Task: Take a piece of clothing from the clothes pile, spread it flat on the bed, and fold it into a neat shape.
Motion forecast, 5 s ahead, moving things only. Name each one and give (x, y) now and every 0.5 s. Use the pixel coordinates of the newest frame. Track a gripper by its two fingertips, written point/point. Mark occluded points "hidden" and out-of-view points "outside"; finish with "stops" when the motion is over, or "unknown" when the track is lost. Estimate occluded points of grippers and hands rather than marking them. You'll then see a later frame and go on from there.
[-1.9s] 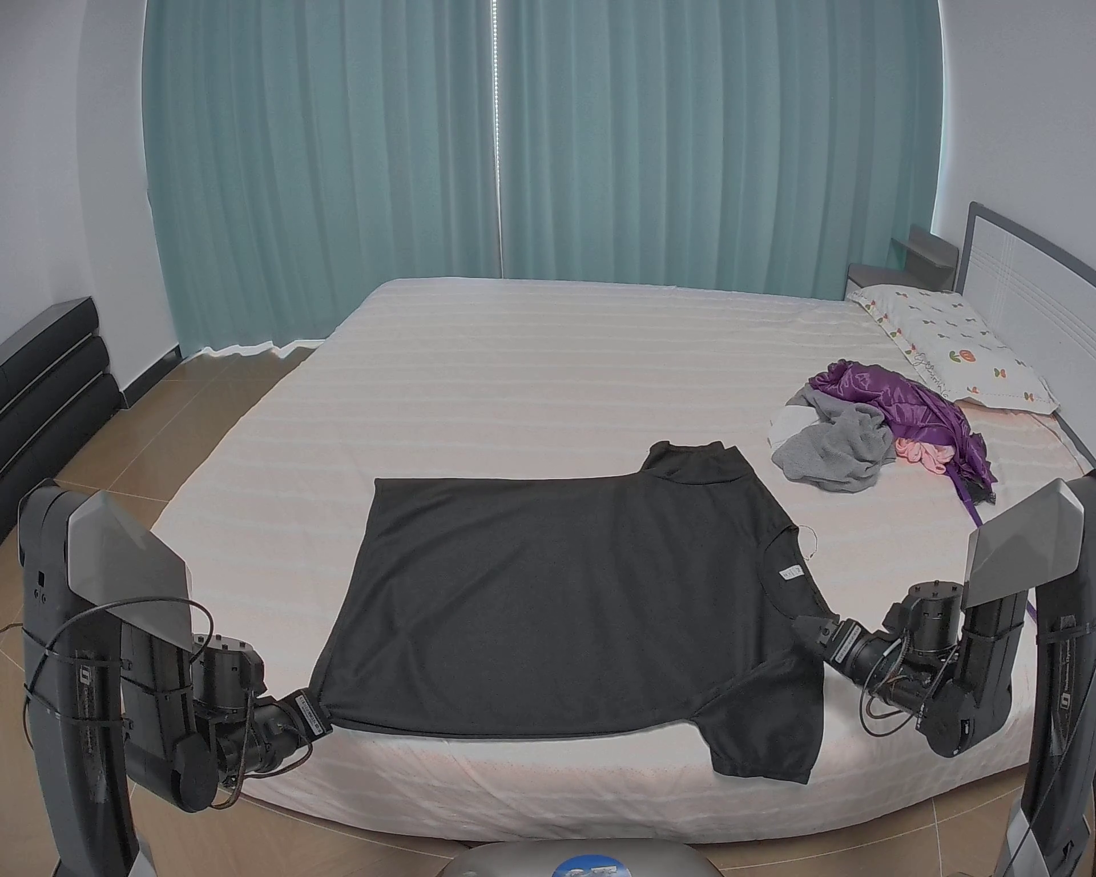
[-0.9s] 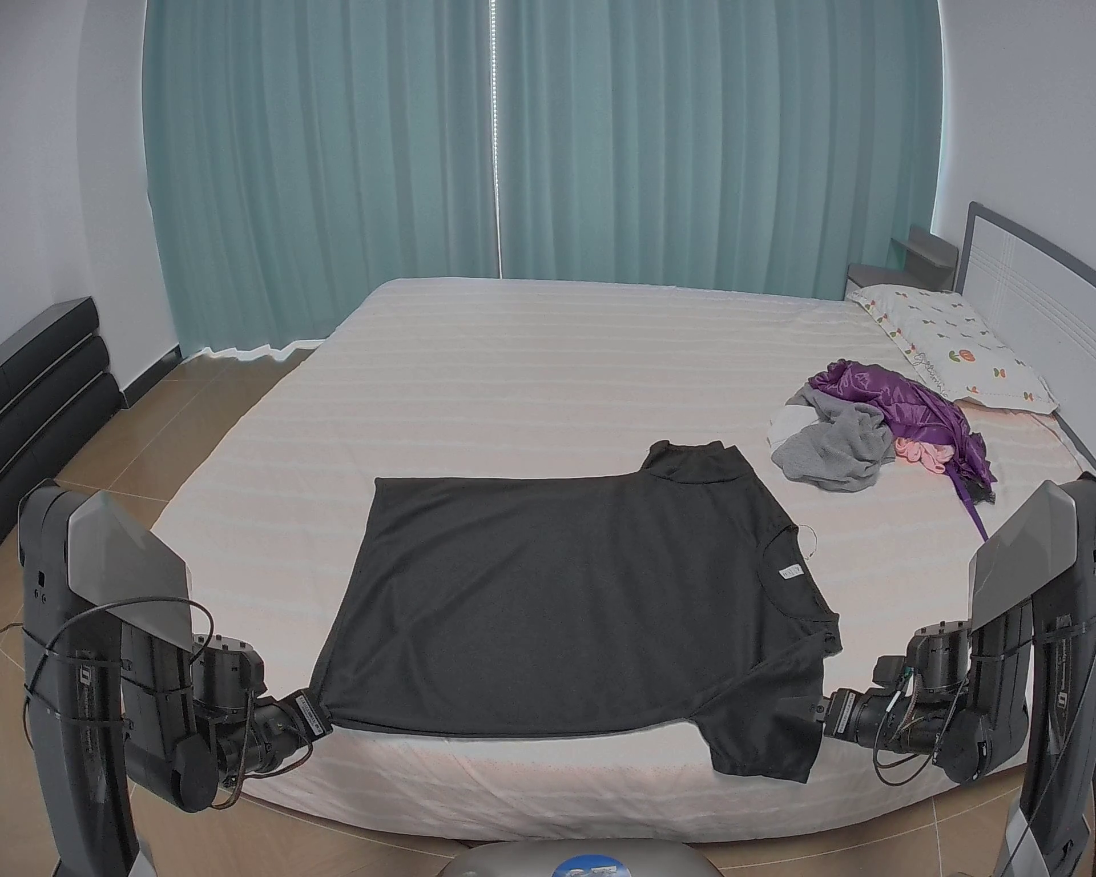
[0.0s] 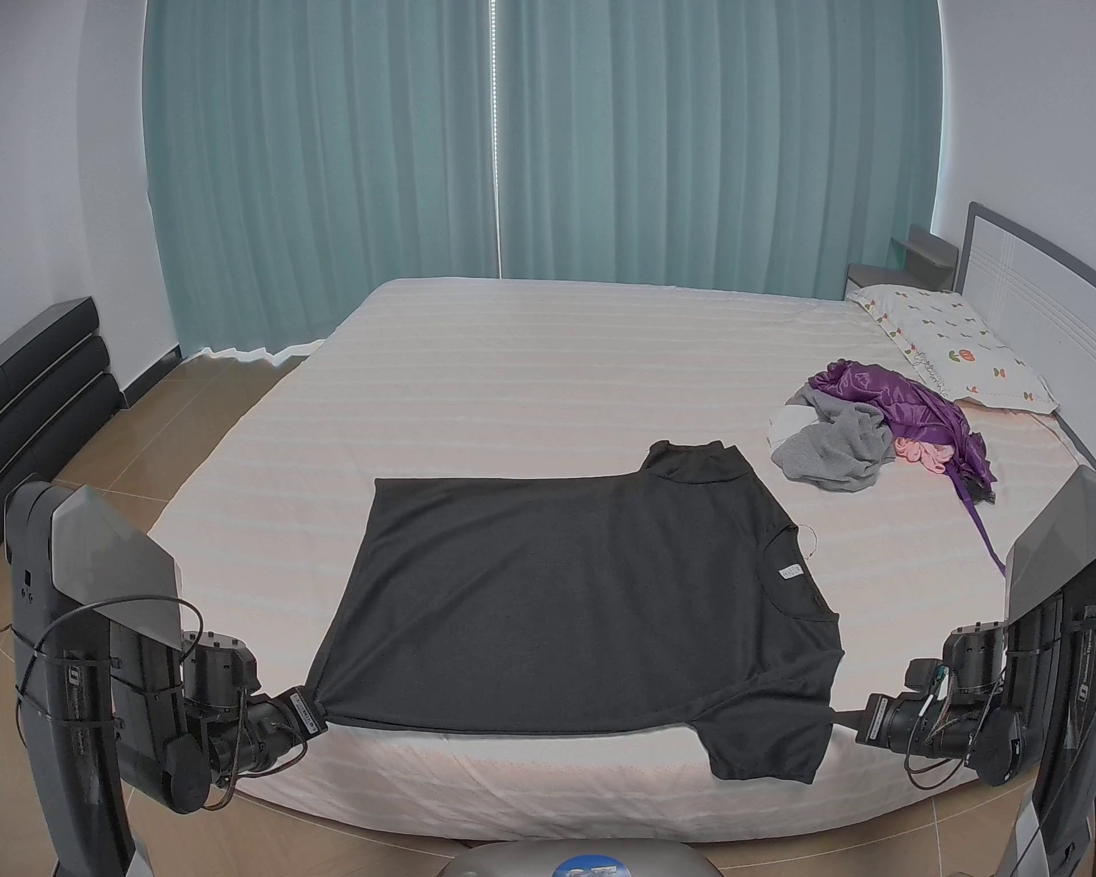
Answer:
robot's left gripper: (315, 709)/(319, 707) (308, 709)/(312, 707) (303, 721)/(307, 720) (301, 733)/(305, 732) (302, 731)/(306, 730) stops
robot's right gripper: (835, 718)/(838, 718) (847, 723)/(850, 724) (862, 741)/(864, 741) (868, 747)/(871, 747) (820, 700)/(866, 710) (787, 679)/(832, 695) (817, 654)/(820, 655) (808, 630)/(810, 631) (792, 617)/(827, 631) (790, 674)/(838, 689) (770, 692)/(818, 704)

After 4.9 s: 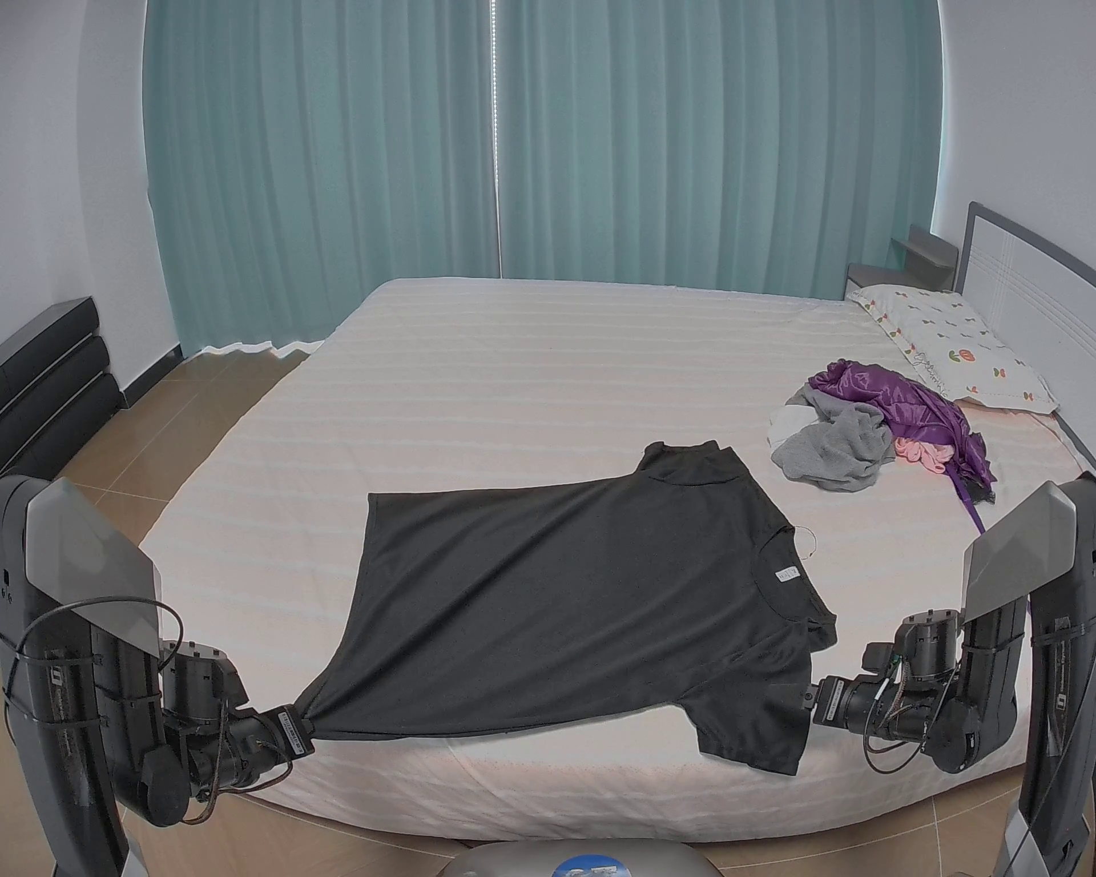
black T-shirt: (584, 606) (584, 606) (584, 606) (586, 609) (590, 614) (593, 620) (594, 638) (594, 656) (595, 667) (597, 645) (596, 630)
robot's left gripper: (302, 724)/(306, 723) (303, 725)/(307, 724) (303, 724)/(307, 723) (302, 723)/(306, 722) (296, 717)/(300, 715) (297, 718)/(301, 717) (295, 749)/(299, 749) (289, 776)/(293, 776) (286, 792)/(291, 792) (294, 704)/(299, 703) (293, 668)/(297, 667)
robot's right gripper: (772, 690)/(820, 702) (761, 691)/(808, 703) (788, 694)/(793, 696) (811, 699)/(813, 699) (844, 709)/(846, 710) (857, 730)/(859, 731) (872, 741)/(874, 741) (885, 764)/(887, 764) (895, 770)/(897, 770) (898, 705)/(900, 706) (881, 671)/(884, 671)

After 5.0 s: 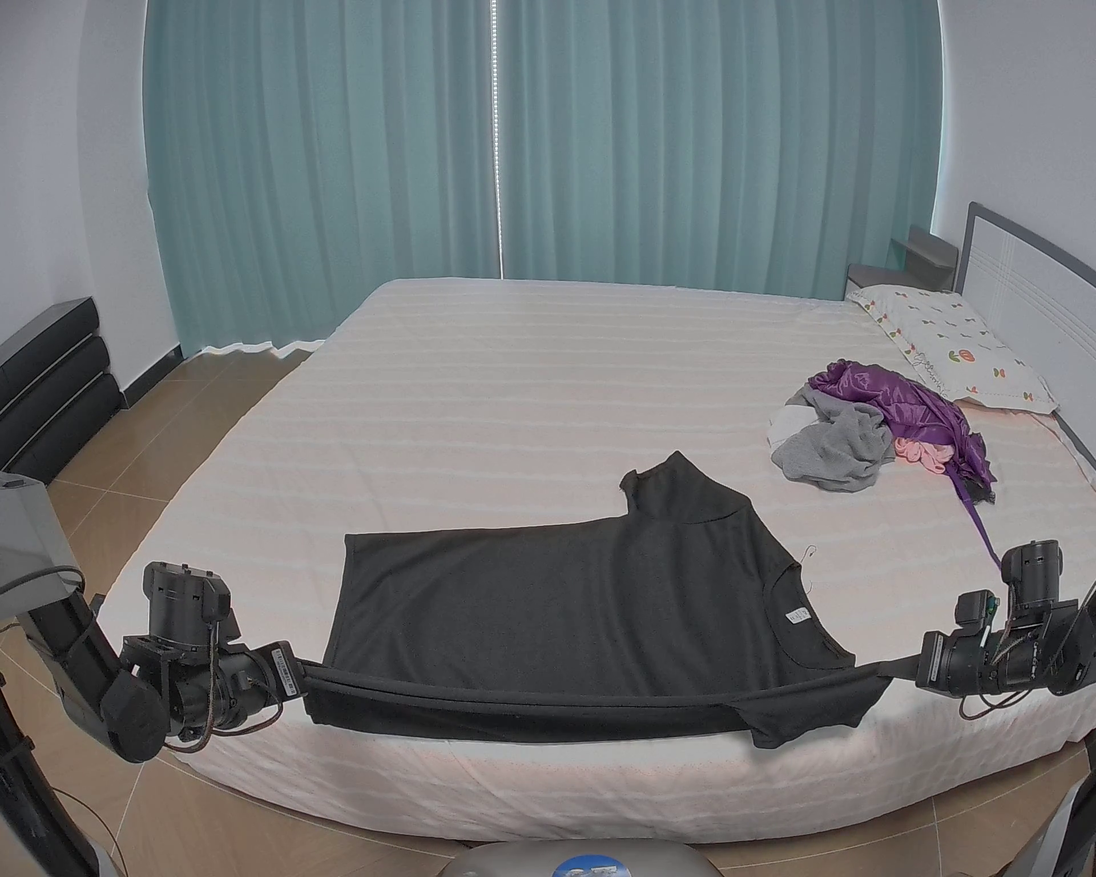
black T-shirt: (596, 630) (596, 630) (594, 627) (591, 625) (590, 625) (590, 625) (587, 627) (577, 637) (567, 647) stops
robot's left gripper: (293, 668)/(297, 667) (294, 669)/(298, 667) (309, 641)/(314, 639) (326, 641)/(330, 639) (335, 648)/(344, 643) (309, 657)/(365, 620) (310, 651)/(362, 604) (305, 642)/(354, 590) (302, 659)/(357, 614) (319, 698)/(383, 664) (313, 663)/(369, 624)
robot's right gripper: (881, 671)/(884, 671) (884, 664)/(886, 665) (863, 642)/(865, 643) (841, 629)/(843, 631) (830, 644)/(834, 645) (815, 624)/(857, 656) (838, 608)/(868, 660) (828, 631)/(859, 683) (826, 639)/(858, 689) (822, 648)/(854, 697) (819, 652)/(852, 701)

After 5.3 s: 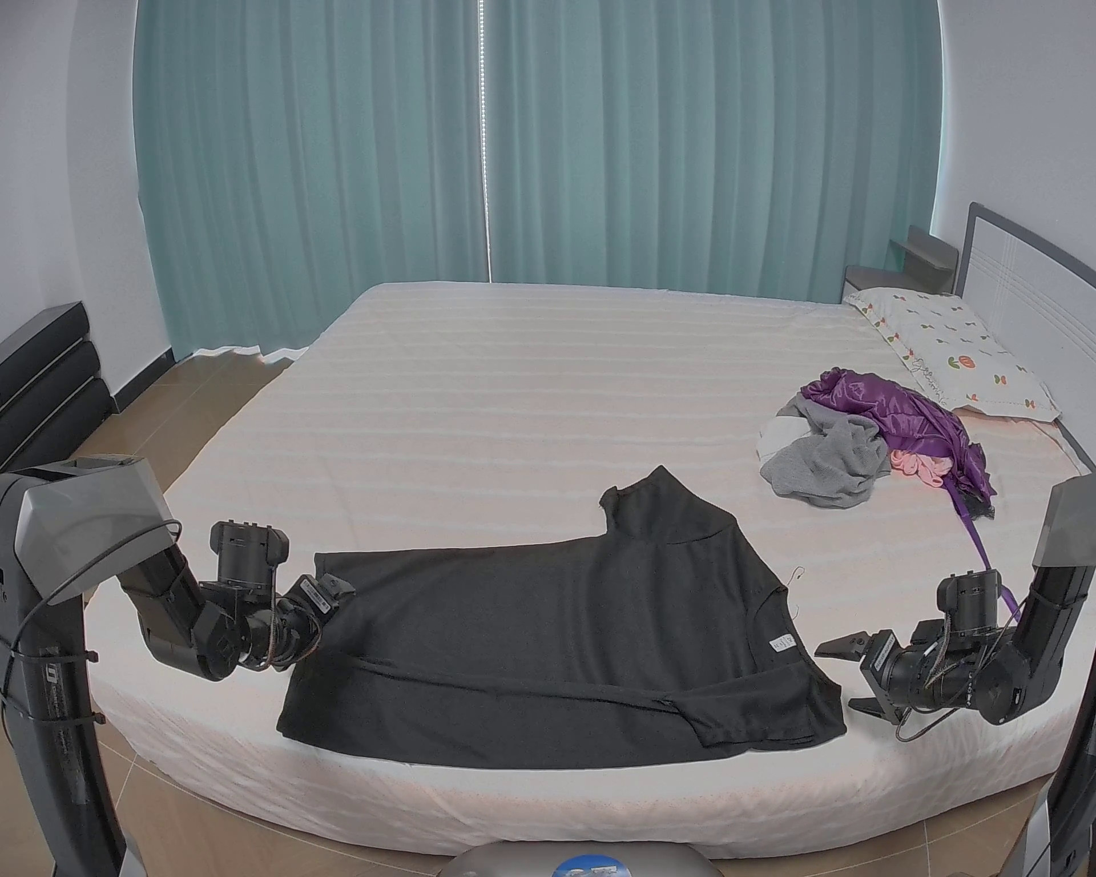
robot's left gripper: (303, 641)/(347, 589) (292, 653)/(340, 606) (309, 651)/(339, 627) (304, 643)/(307, 641) (298, 645)/(301, 643) (300, 647)/(303, 645) (301, 649)/(304, 646) (293, 649)/(296, 647) (281, 662)/(284, 660) (265, 668)/(268, 666) (265, 655)/(268, 653)
robot's right gripper: (818, 653)/(851, 702) (818, 653)/(852, 702) (818, 653)/(851, 702) (814, 636)/(848, 684) (778, 630)/(822, 660) (761, 655)/(810, 672) (793, 672)/(796, 673) (809, 661)/(812, 662) (834, 651)/(836, 653) (852, 663)/(854, 664) (844, 648)/(846, 649)

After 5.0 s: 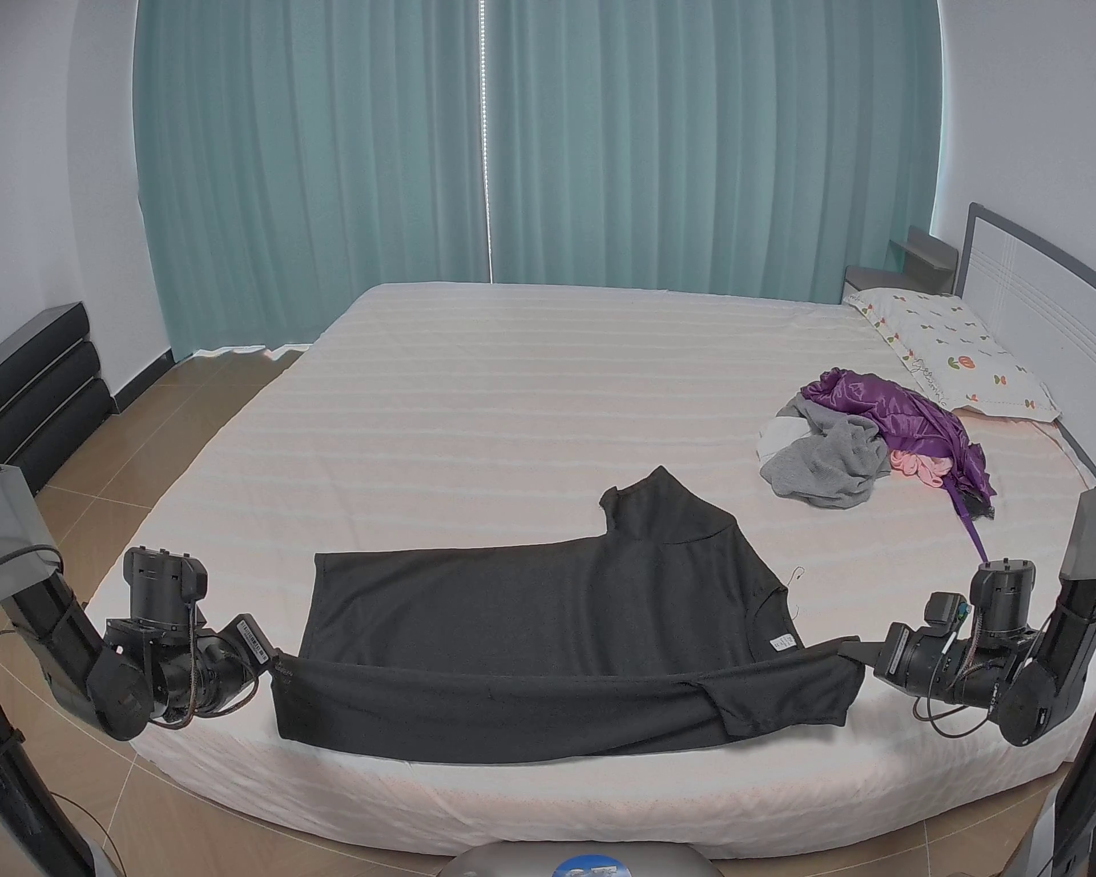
robot's left gripper: (265, 655)/(268, 653) (286, 650)/(289, 647) (285, 633)/(287, 630) (266, 640)/(269, 638) (271, 629)/(274, 627) (291, 631)/(294, 629) (290, 654)/(314, 636) (267, 664)/(317, 621) (261, 657)/(306, 607) stops
robot's right gripper: (844, 648)/(846, 649) (821, 631)/(824, 633) (817, 637)/(819, 638) (843, 637)/(845, 639) (834, 628)/(837, 630) (806, 624)/(808, 626) (790, 630)/(802, 637) (788, 611)/(820, 652) (791, 621)/(821, 667) (776, 632)/(811, 676) (784, 626)/(821, 671)

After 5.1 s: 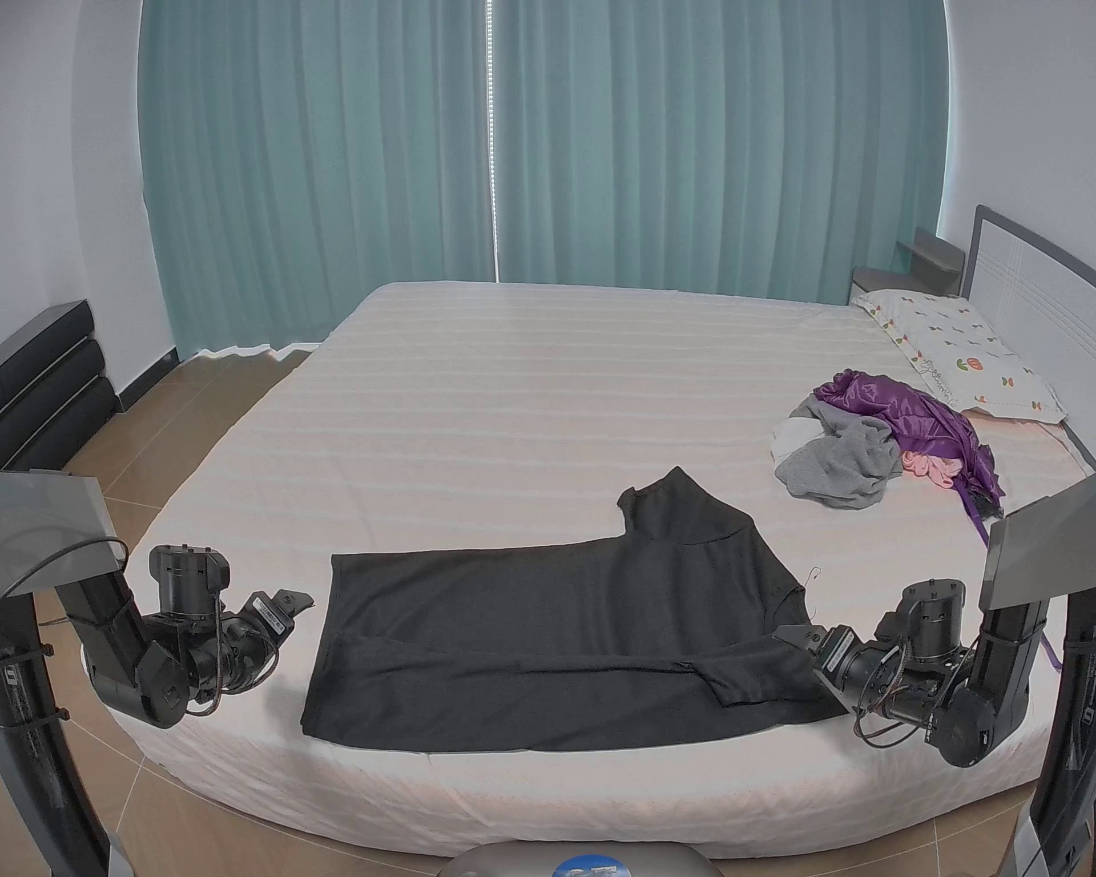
black T-shirt: (584, 639) (594, 644) (593, 625) stops
robot's right gripper: (779, 634)/(818, 678) (760, 660)/(803, 704) (766, 645)/(803, 694) (769, 626)/(804, 678) (765, 632)/(802, 680) (777, 651)/(789, 666) (791, 647)/(793, 650) (803, 635)/(805, 638) (803, 644)/(815, 657) (804, 623)/(847, 670) (814, 612)/(849, 664)

